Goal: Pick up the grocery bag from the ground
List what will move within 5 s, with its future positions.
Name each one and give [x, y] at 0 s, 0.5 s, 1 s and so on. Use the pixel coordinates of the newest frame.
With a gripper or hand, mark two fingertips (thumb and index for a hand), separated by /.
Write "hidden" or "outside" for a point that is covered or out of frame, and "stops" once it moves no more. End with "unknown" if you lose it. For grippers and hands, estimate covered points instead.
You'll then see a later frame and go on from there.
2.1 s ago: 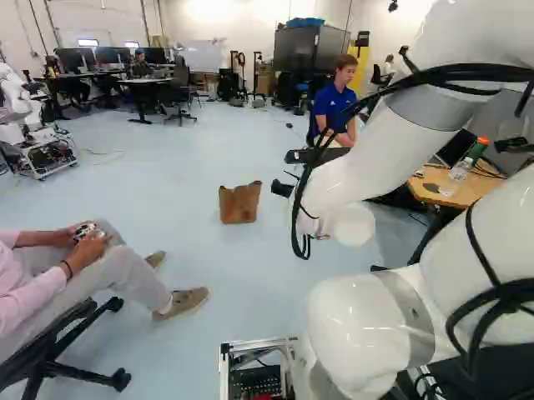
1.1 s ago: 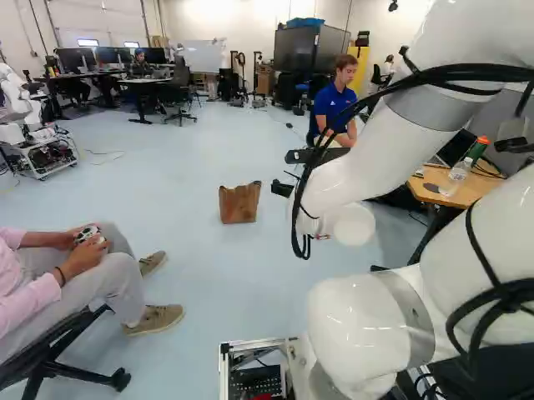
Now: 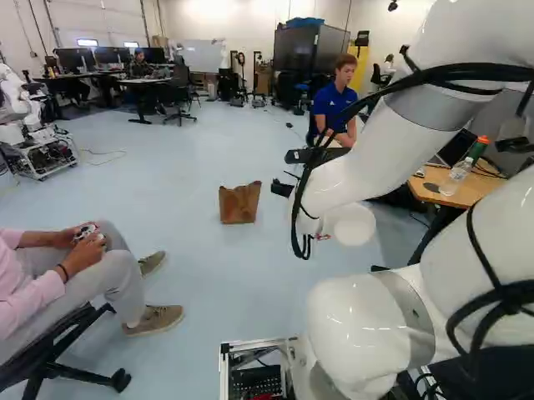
brown paper grocery bag: [239, 203] [241, 208] [248, 226] [253, 251] [254, 282] [254, 288] stops
hand of person in pink on the left: [83, 231]/[93, 225] [76, 245]/[88, 238] [53, 302]/[71, 291] [12, 395]/[32, 385] outside outside outside outside outside outside outside
hand of person in pink on the right: [94, 234]/[106, 239] [89, 249]/[103, 256] [68, 314]/[87, 317] outside outside outside outside outside outside outside outside
hand of person in blue on the left: [357, 144]/[360, 149] [361, 146]/[365, 151] outside outside [410, 179]/[411, 186] [414, 180]/[414, 187] [415, 180]/[415, 188] outside outside outside [414, 180]/[414, 188]
robot's right gripper: [274, 183]/[310, 182] [274, 183]/[310, 182] [274, 183]/[310, 182] [274, 183]/[310, 182] [274, 183]/[310, 182] [272, 177]/[307, 177] [263, 175]/[296, 174] [256, 200]/[286, 198] [253, 218]/[282, 214] [254, 232]/[278, 220] [258, 248]/[271, 226]

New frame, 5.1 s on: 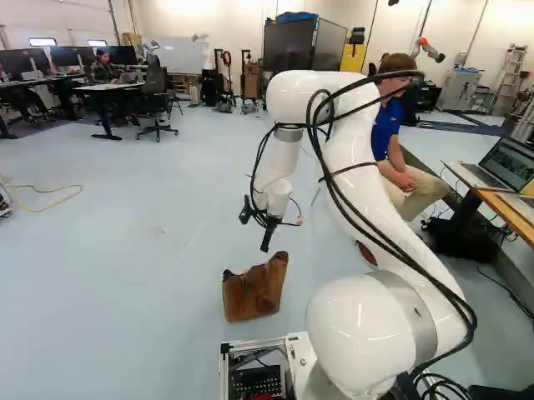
brown paper grocery bag: [254, 289] [254, 289] [254, 289] [254, 289] [254, 288] [254, 281] [255, 274] [256, 266] [256, 257] [256, 246] [257, 235]
robot's right gripper: [259, 251]/[269, 227] [260, 261]/[266, 237] [260, 270]/[265, 246] [259, 279]/[265, 255] [259, 280]/[263, 262] [261, 272]/[261, 270] [262, 264]/[262, 263] [263, 255]/[263, 254] [263, 246]/[264, 244] [264, 236]/[265, 234] [265, 224]/[266, 223]

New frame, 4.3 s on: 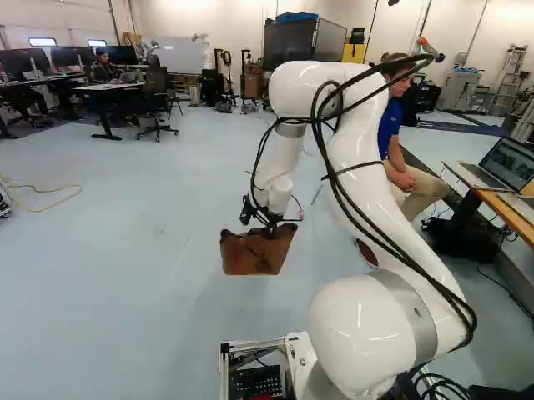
brown paper grocery bag: [256, 251] [256, 239] [257, 228] [257, 217] [258, 213] [258, 209] [259, 206] [261, 200] [262, 193] [264, 185] [265, 178]
robot's right gripper: [264, 240]/[264, 238] [265, 229]/[265, 227] [266, 217]/[266, 216] [267, 205]/[267, 203] [268, 196]/[268, 194] [268, 195]/[269, 193] [270, 194]/[271, 192] [273, 191]/[274, 189] [278, 187]/[279, 186] [282, 184]/[285, 184] [286, 182]/[289, 182]

